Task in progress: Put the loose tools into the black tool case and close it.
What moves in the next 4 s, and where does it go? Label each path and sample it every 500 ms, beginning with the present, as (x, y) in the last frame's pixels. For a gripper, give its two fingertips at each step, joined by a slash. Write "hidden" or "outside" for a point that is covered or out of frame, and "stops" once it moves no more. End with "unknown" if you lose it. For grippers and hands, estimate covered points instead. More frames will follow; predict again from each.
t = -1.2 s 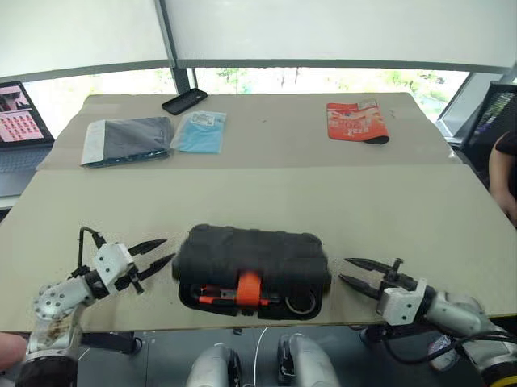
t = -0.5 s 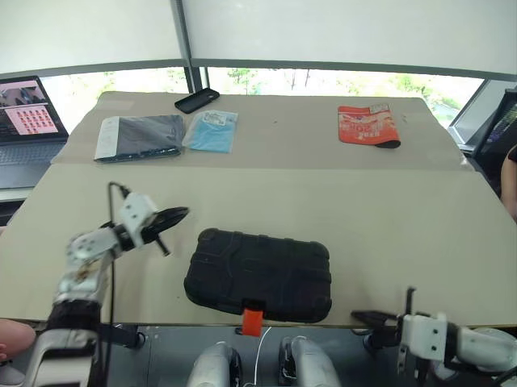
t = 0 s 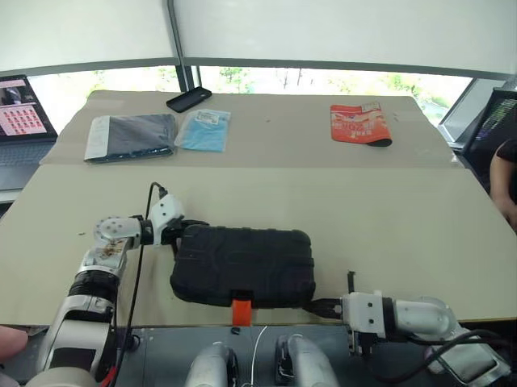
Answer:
black tool case with orange latch: (243, 267) (235, 259) (241, 258) (242, 260) (240, 261) (240, 261) (237, 258) stops
left gripper: (208, 223)/(208, 227) (195, 236)/(195, 239) (210, 221)/(210, 224) (258, 246)/(258, 248) (255, 248)/(255, 250) (254, 247)/(254, 250) (251, 241)/(251, 244) (240, 233)/(244, 246) (212, 221)/(225, 247)
right gripper: (302, 304)/(302, 307) (309, 231)/(309, 233) (312, 254)/(312, 257) (300, 287)/(300, 289) (272, 292)/(272, 294) (266, 293)/(266, 295) (263, 287)/(263, 289) (281, 275)/(280, 282) (312, 262)/(304, 280)

